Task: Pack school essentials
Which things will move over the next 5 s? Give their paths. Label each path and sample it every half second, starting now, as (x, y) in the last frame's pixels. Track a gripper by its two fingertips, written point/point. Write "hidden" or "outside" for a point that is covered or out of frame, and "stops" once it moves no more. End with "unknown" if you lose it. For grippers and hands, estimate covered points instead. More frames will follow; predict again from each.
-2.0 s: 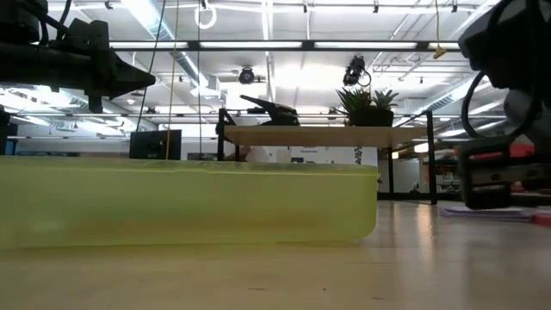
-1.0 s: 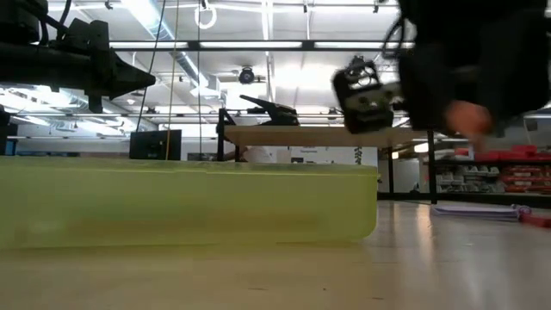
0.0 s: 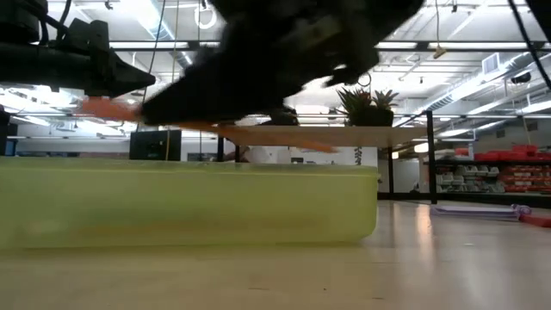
orange pen: (205, 127) (156, 211) (146, 227) stops
lavender pen: (484, 210) (484, 210) (484, 210) (484, 210) (484, 210) (484, 210) (484, 210) (484, 210) (484, 210) (489, 210) (500, 211)
robot's right gripper: (146, 117)/(143, 120) (52, 169)/(55, 173) (95, 140)/(95, 147) (192, 152)/(183, 160) (326, 139)/(320, 142) (472, 183)/(461, 185) (495, 176)/(464, 184) (538, 179)/(494, 184) (546, 192)/(499, 196) outside/(507, 211) outside/(525, 232)

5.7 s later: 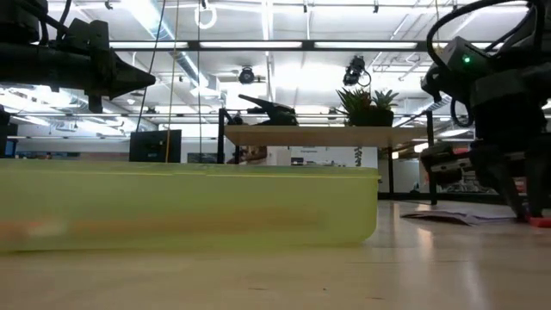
lavender pen: (517, 212) (461, 175) (378, 143) (251, 131) (194, 182) (208, 211) (234, 232) (241, 232) stops
robot's right gripper: (529, 219)/(518, 219) (440, 164)/(436, 164) (357, 134)/(353, 135) (162, 91)/(161, 93) (53, 149)/(56, 151) (94, 198)/(102, 202) (171, 125)/(169, 133) (359, 164)/(344, 169) (463, 152)/(445, 160) outside/(518, 189) outside/(513, 219)

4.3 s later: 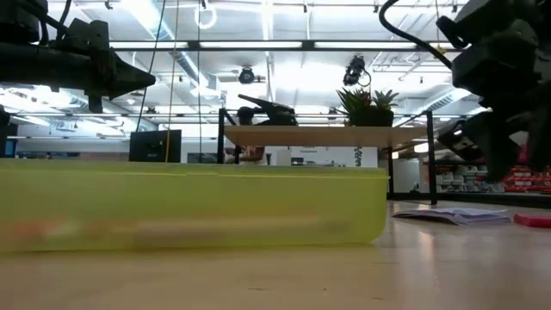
lavender pen: (241, 232) (241, 232) (241, 232) (241, 232) (241, 232) (241, 232) (241, 232) (241, 232) (241, 232) (232, 232) (228, 232)
red eraser: (535, 220) (535, 220) (536, 220) (518, 206) (501, 191) (453, 202) (404, 212) (385, 216) stops
purple sticky notes: (453, 216) (453, 216) (451, 216) (446, 216) (441, 215) stops
robot's right gripper: (538, 169)/(500, 181) outside/(508, 204) outside/(520, 232) (549, 230)/(524, 229) (498, 184)/(482, 186) (363, 58)/(354, 64) (374, 117)/(357, 126) (428, 184)/(394, 188) (403, 196)/(372, 199) (386, 211)/(352, 213) (376, 219)/(350, 219)

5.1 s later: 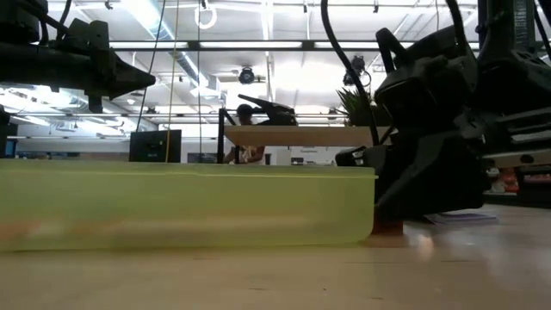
red eraser: (385, 218) (399, 213) (354, 177) (309, 141) (275, 116) (284, 151) (280, 215) stops
robot's right gripper: (378, 219)/(356, 219) (381, 210)/(373, 211) (368, 112)/(363, 115) (259, 97)/(255, 101) (248, 101)/(243, 106) (264, 127)/(256, 133) (283, 99)/(270, 110) (373, 160)/(361, 166) (413, 171)/(402, 176) (407, 175)/(389, 183) (407, 179)/(392, 186)

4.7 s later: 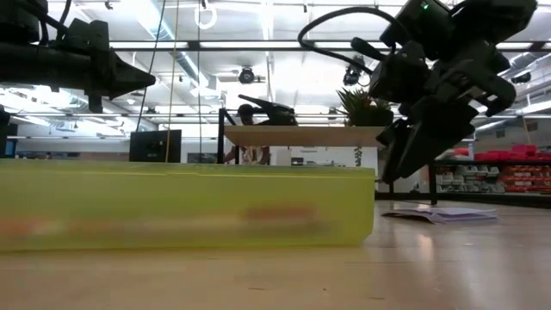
robot's right gripper: (401, 176)/(386, 184) (410, 180)/(394, 188) (430, 180)/(400, 190) (466, 209)/(416, 214) (469, 218)/(419, 217) (445, 216)/(426, 216) (436, 215)/(435, 216) (433, 167)/(429, 168) (447, 184)/(409, 186) (443, 205)/(405, 199) (437, 227)/(407, 218)

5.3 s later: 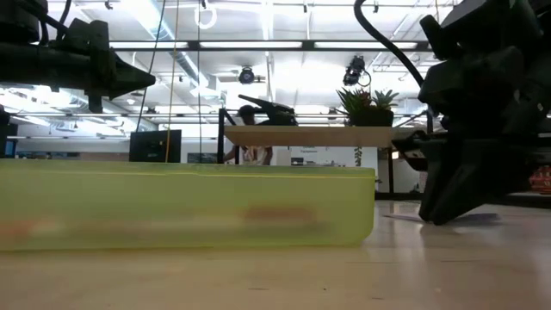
purple sticky notes: (443, 218) (443, 217) (433, 192) (409, 157) (359, 135) (264, 131) (158, 150) (154, 179) (151, 213) stops
robot's right gripper: (430, 225)/(420, 222) (430, 219)/(429, 218) (429, 174)/(429, 174) (401, 127)/(401, 127) (372, 90)/(372, 90) (253, 53)/(253, 53) (138, 100)/(138, 100) (135, 128)/(133, 129) (143, 118)/(134, 125) (186, 109)/(178, 122) (246, 96)/(231, 112)

